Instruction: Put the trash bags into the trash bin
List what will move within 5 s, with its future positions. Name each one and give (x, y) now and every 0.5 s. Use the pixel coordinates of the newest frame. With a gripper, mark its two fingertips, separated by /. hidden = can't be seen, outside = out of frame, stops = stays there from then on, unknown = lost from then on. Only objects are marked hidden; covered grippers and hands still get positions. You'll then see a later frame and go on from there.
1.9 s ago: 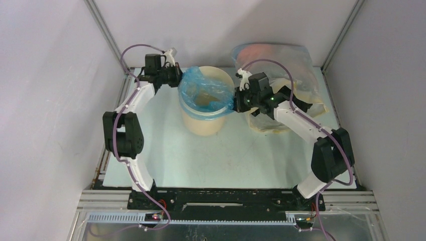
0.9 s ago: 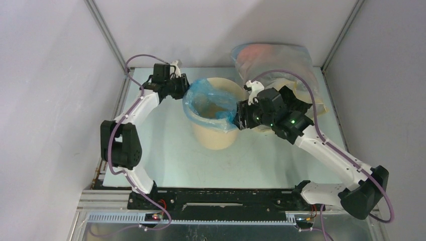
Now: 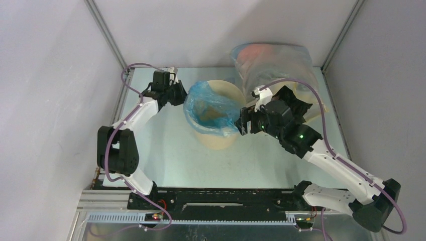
blue plastic trash bag: (212, 109) (212, 109) (212, 109) (213, 110) (214, 110) (215, 110) (216, 111) (221, 112) (229, 124) (232, 125) (234, 125)
beige trash bin: (216, 114) (216, 114) (216, 114) (216, 114) (216, 114) (216, 114) (218, 116) (234, 127) (249, 140) stops
robot's left gripper: (190, 100)/(191, 100) (185, 98)/(188, 97) (172, 103)/(180, 99) (170, 113)/(182, 106) (181, 111)/(191, 106) (184, 110)/(191, 108) (187, 111)/(192, 109) (190, 112)/(190, 112) (191, 108)/(195, 107) (196, 117)/(205, 116) (201, 120)/(210, 119)
robot's right gripper: (235, 122)/(249, 116) (238, 121)/(249, 117) (238, 133)/(248, 130) (240, 130)/(253, 126) (246, 118)/(259, 112) (221, 95)/(232, 87) (210, 98)/(217, 92) (222, 88)/(222, 88) (227, 89)/(227, 89) (246, 100)/(246, 100) (260, 104)/(260, 104)

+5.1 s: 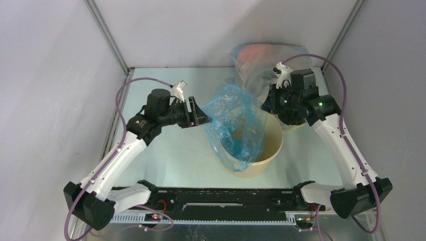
blue plastic trash bag: (234, 126) (240, 125) (245, 127) (244, 130) (244, 131) (242, 133) (231, 138) (229, 140) (229, 143) (229, 143) (229, 138)
beige trash bin: (250, 141) (250, 141) (250, 141) (250, 141) (249, 141) (246, 144) (232, 153) (230, 156) (230, 156) (230, 155) (229, 149)
robot's left gripper: (202, 121)/(211, 119) (213, 119)/(213, 119) (213, 122)/(213, 122) (215, 124)/(215, 124) (216, 135)/(216, 135) (216, 137)/(217, 137) (209, 129)/(210, 129) (193, 132)/(203, 130) (178, 139)/(191, 137) (191, 156)/(198, 154) (202, 157)/(209, 155)
robot's right gripper: (262, 107)/(263, 107) (272, 106)/(273, 106) (284, 109)/(285, 109) (282, 118)/(283, 118) (279, 127)/(280, 127) (275, 136)/(275, 136) (254, 136)/(254, 136) (261, 133)/(274, 133) (267, 148)/(283, 146) (256, 155)/(269, 154) (250, 154)/(259, 153)

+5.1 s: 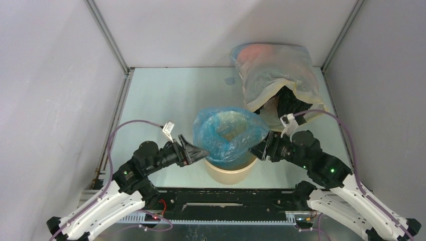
blue plastic trash bag: (229, 136) (220, 123) (214, 113) (214, 113) (213, 113) (213, 113) (213, 113) (213, 113) (214, 113) (216, 114) (217, 115)
beige trash bin: (229, 148) (220, 136) (214, 127) stops
robot's left gripper: (202, 155)/(210, 152) (189, 136)/(199, 131) (180, 129)/(192, 127) (181, 135)/(189, 133) (185, 132)/(190, 128) (183, 130)/(188, 126) (183, 130)/(187, 126) (184, 130)/(187, 127) (185, 126)/(185, 126) (183, 129)/(183, 129) (185, 132)/(185, 132)
robot's right gripper: (248, 149)/(258, 149) (233, 129)/(243, 130) (242, 124)/(254, 122) (251, 118)/(259, 120) (248, 112)/(252, 115) (245, 111)/(249, 116) (246, 109)/(248, 111) (245, 108)/(248, 111) (246, 109)/(246, 109) (250, 109)/(250, 109) (252, 118)/(252, 118)

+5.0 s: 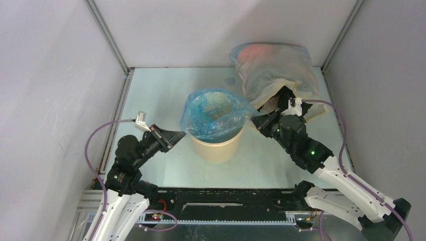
blue plastic trash bag: (217, 115) (216, 117) (215, 118) (214, 118) (211, 118) (209, 119) (209, 121) stops
robot's left gripper: (185, 132)/(185, 132) (190, 139)/(190, 139) (194, 145)/(194, 145) (195, 146)/(195, 146) (195, 146)/(195, 146) (195, 146)/(195, 146) (195, 149)/(195, 149) (197, 158)/(197, 158) (195, 154)/(195, 154) (187, 153)/(192, 151) (162, 145)/(171, 139)
robot's right gripper: (252, 118)/(252, 118) (253, 123)/(253, 123) (252, 129)/(252, 129) (255, 124)/(261, 127) (245, 120)/(249, 125) (246, 120)/(246, 120) (248, 124)/(248, 124) (243, 131)/(243, 131) (242, 133)/(242, 133) (243, 134)/(243, 134) (251, 124)/(255, 125)

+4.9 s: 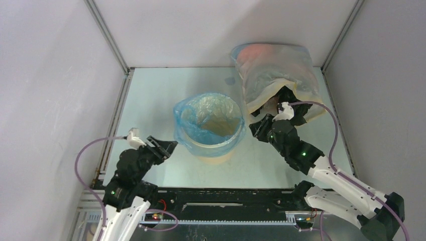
robot's left gripper: (169, 146)/(176, 141) (161, 130)/(172, 125) (169, 122)/(178, 117) (174, 121)/(177, 118) (178, 126)/(179, 125) (177, 130)/(181, 126) (177, 131)/(180, 127) (172, 130)/(174, 127) (175, 134)/(178, 131) stops
robot's right gripper: (251, 125)/(254, 126) (245, 126)/(251, 128) (240, 131)/(245, 132) (237, 132)/(238, 132) (236, 133)/(236, 133) (236, 133)/(236, 133) (240, 131)/(240, 131) (242, 131)/(247, 132) (245, 110)/(245, 110) (216, 121)/(216, 121) (212, 129)/(212, 129)

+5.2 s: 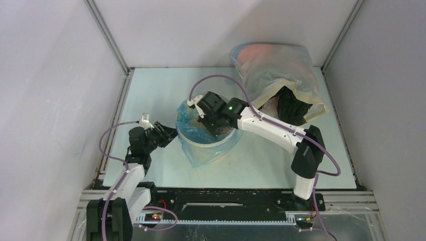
blue plastic trash bag: (208, 130) (207, 130) (207, 129) (206, 128) (207, 130) (211, 129) (217, 124) (215, 127) stops
beige trash bin: (208, 128) (208, 128) (208, 128) (208, 128) (209, 130) (212, 129) (216, 126) (216, 127) stops
robot's left gripper: (177, 133)/(180, 130) (177, 132)/(181, 128) (173, 130)/(178, 124) (164, 126)/(173, 118) (160, 125)/(170, 117) (166, 129)/(175, 122) (166, 128)/(175, 121) (166, 128)/(175, 121) (167, 129)/(175, 121) (167, 129)/(176, 121) (166, 132)/(176, 125)
robot's right gripper: (213, 132)/(213, 132) (216, 142)/(216, 142) (217, 150)/(217, 150) (216, 149)/(216, 149) (213, 152)/(213, 152) (218, 146)/(218, 146) (215, 150)/(215, 150) (227, 138)/(227, 138) (218, 147)/(218, 147) (225, 133)/(225, 133) (225, 130)/(236, 121)

